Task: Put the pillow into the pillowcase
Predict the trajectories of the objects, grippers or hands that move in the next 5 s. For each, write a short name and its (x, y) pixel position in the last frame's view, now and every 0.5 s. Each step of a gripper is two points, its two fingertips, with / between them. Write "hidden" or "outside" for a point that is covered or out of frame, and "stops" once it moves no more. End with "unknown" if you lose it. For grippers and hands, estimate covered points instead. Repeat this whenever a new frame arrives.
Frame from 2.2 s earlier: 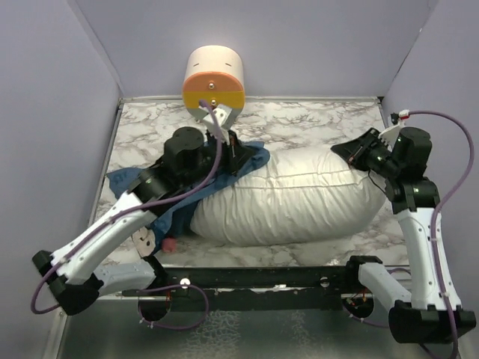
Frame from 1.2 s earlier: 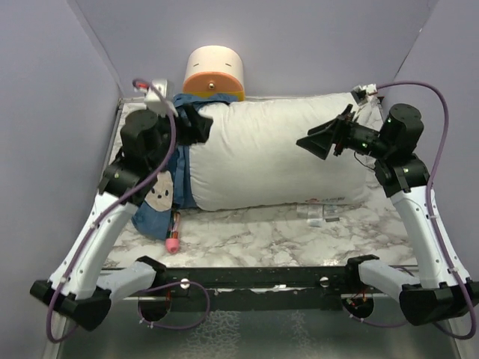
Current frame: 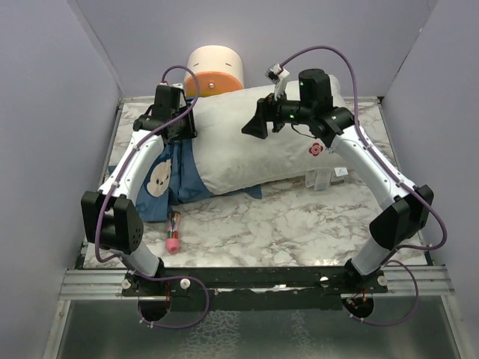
white pillow: (266, 140) (266, 140) (273, 149) (281, 157) (282, 163) (280, 165) (283, 165) (295, 166) (297, 168) (293, 166) (293, 160)
blue patterned pillowcase: (169, 178) (169, 178) (176, 183) (182, 188) (183, 196) (183, 202) (182, 198) (187, 188) stops
clear tube with pink cap: (174, 232) (174, 232) (175, 235) (176, 237) (175, 241) (174, 242) stops
robot's left gripper: (186, 134)/(195, 132) (186, 134)/(187, 134) (201, 130)/(201, 130) (225, 145)/(225, 145) (221, 169)/(221, 169) (215, 175)/(215, 175) (216, 165)/(216, 165) (245, 138)/(245, 138) (236, 153)/(240, 151) (202, 151)/(217, 147) (212, 194)/(224, 191)
robot's right gripper: (242, 130)/(254, 119) (222, 113)/(235, 100) (220, 133)/(224, 130) (230, 154)/(231, 153) (226, 186)/(235, 170) (215, 144)/(231, 129) (231, 153)/(232, 152) (255, 131)/(256, 130) (248, 143)/(252, 142) (239, 145)/(252, 128) (250, 202)/(256, 181)

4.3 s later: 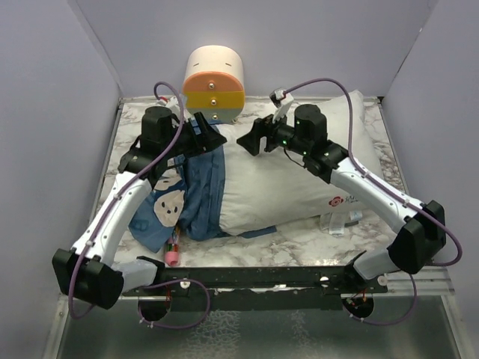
white pillow: (293, 169) (293, 162) (293, 156) (296, 154) (299, 152) (302, 150) (301, 148) (301, 149) stops
blue patterned pillowcase: (183, 191) (187, 190) (190, 188) (192, 188) (194, 188) (196, 188) (198, 191) (198, 192) (196, 190) stops
robot's left gripper: (209, 144)/(225, 139) (204, 173)/(214, 169) (212, 199)/(222, 197) (214, 197)/(215, 197) (222, 189)/(222, 189) (244, 179)/(244, 179) (237, 181)/(237, 181) (239, 175)/(239, 175) (216, 166)/(226, 163) (199, 134)/(211, 128) (199, 154)/(211, 150)
robot's right gripper: (237, 141)/(253, 131) (248, 187)/(252, 164) (248, 199)/(260, 183) (244, 198)/(258, 184) (247, 182)/(248, 182) (233, 167)/(234, 166) (245, 167)/(253, 161) (258, 197)/(269, 187) (247, 177)/(261, 167) (236, 147)/(253, 136) (266, 199)/(277, 186)

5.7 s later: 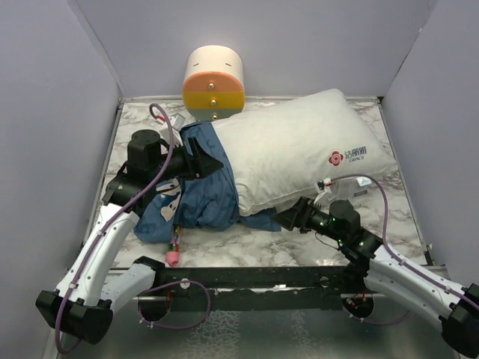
white pillow: (299, 151) (298, 146) (293, 135) (299, 154) (297, 151) (301, 154) (305, 157) (305, 164) (311, 165) (313, 163) (308, 175)
blue patterned pillowcase: (195, 188) (195, 187) (195, 178) (195, 188) (192, 188) (196, 188) (201, 188) (208, 191) (208, 193) (212, 182) (199, 182)
robot's left gripper: (212, 165)/(223, 164) (221, 188)/(234, 199) (216, 177)/(231, 191) (229, 173)/(245, 175) (193, 135)/(208, 126) (202, 141)/(216, 133) (228, 135)/(228, 135) (238, 138)/(238, 138) (242, 141)/(242, 141) (255, 120)/(255, 120) (231, 134)/(246, 141)
robot's right gripper: (272, 215)/(282, 217) (272, 199)/(282, 207) (269, 156)/(270, 156) (251, 141)/(261, 137) (262, 172)/(277, 158) (256, 165)/(275, 153) (264, 138)/(284, 128) (268, 99)/(289, 91) (267, 131)/(280, 125) (278, 117)/(279, 117) (282, 151)/(283, 151)

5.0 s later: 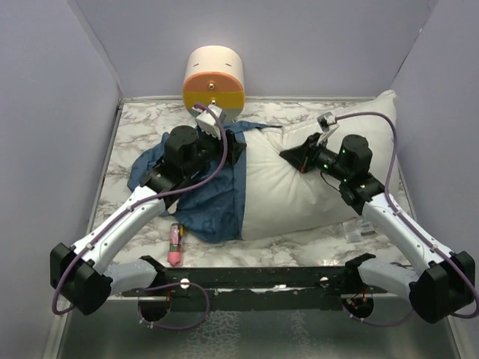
white pillow: (308, 175) (310, 177) (310, 177) (310, 177) (310, 175) (310, 174) (313, 166) (311, 171) (311, 175) (308, 166) (306, 162)
blue patterned pillowcase: (199, 182) (204, 182) (202, 182) (201, 182) (203, 181) (206, 180) (213, 169) (206, 174) (206, 177) (212, 161) (216, 150)
robot's left gripper: (230, 135)/(246, 142) (217, 122)/(233, 120) (234, 138)/(254, 139) (240, 144)/(247, 145) (250, 142)/(250, 142) (265, 133)/(265, 133) (285, 121)/(285, 121) (264, 149)/(264, 149) (261, 157)/(261, 157) (264, 139)/(264, 139) (272, 114)/(272, 114)
robot's right gripper: (282, 152)/(283, 152) (284, 157)/(285, 157) (284, 157)/(285, 157) (284, 157)/(285, 157) (284, 157)/(285, 157) (282, 148)/(282, 148) (282, 128)/(283, 128) (282, 148)/(288, 142) (277, 135)/(295, 122) (283, 147)/(284, 146) (288, 122)/(289, 121)

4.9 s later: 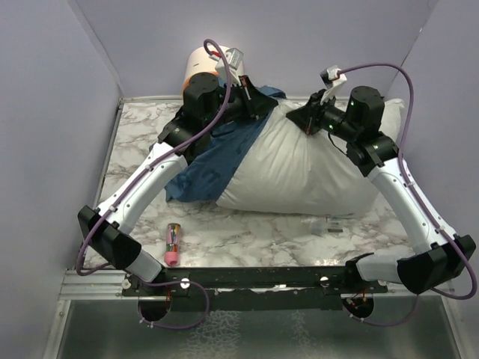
white pillow: (305, 159) (308, 173) (310, 181) (310, 181) (310, 181) (309, 172) (304, 167) (307, 179) (308, 185) (307, 185) (301, 175)
blue patterned pillowcase: (217, 148) (213, 161) (211, 168) (208, 170) (208, 170) (215, 160) (221, 146) (213, 162) (210, 169) (210, 169) (210, 160)
robot's left gripper: (277, 102)/(277, 102) (254, 161)/(256, 161) (234, 131)/(252, 134) (255, 127)/(274, 144) (267, 126)/(267, 127) (292, 110)/(292, 110) (297, 100)/(297, 100) (273, 150)/(273, 150) (271, 153)/(271, 153) (270, 152)/(270, 151) (292, 130)/(292, 130)
robot's right gripper: (287, 114)/(288, 113) (281, 159)/(282, 158) (282, 164)/(283, 163) (282, 164)/(283, 163) (282, 163)/(283, 163) (282, 147)/(283, 146) (279, 134)/(280, 133) (279, 171)/(282, 167) (294, 148)/(314, 127) (292, 159)/(305, 152) (292, 150)/(293, 149)

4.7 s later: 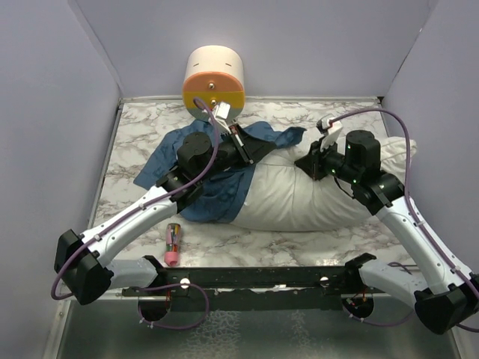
white pillow: (307, 185) (298, 168) (295, 167) (301, 191) (301, 209) (301, 212) (300, 212) (291, 187) (294, 179) (292, 179) (287, 181)
blue patterned pillowcase: (210, 170) (210, 153) (211, 156) (213, 187) (216, 211) (217, 215) (218, 214) (216, 178) (212, 146) (208, 145) (203, 151)
robot's left gripper: (276, 144)/(276, 144) (299, 100)/(299, 100) (260, 159)/(261, 159) (229, 160)/(243, 163) (223, 146)/(243, 146) (219, 144)/(240, 146) (232, 152)/(232, 152) (261, 108)/(261, 108) (250, 135)/(250, 135) (239, 156)/(239, 156) (230, 162)/(230, 162)
robot's right gripper: (295, 162)/(296, 161) (288, 124)/(289, 124) (283, 168)/(284, 167) (284, 174)/(292, 156) (267, 156)/(278, 147) (269, 162)/(284, 154) (266, 168)/(276, 161) (272, 143)/(272, 142) (269, 155)/(274, 151) (271, 123)/(293, 107) (269, 148)/(274, 144)

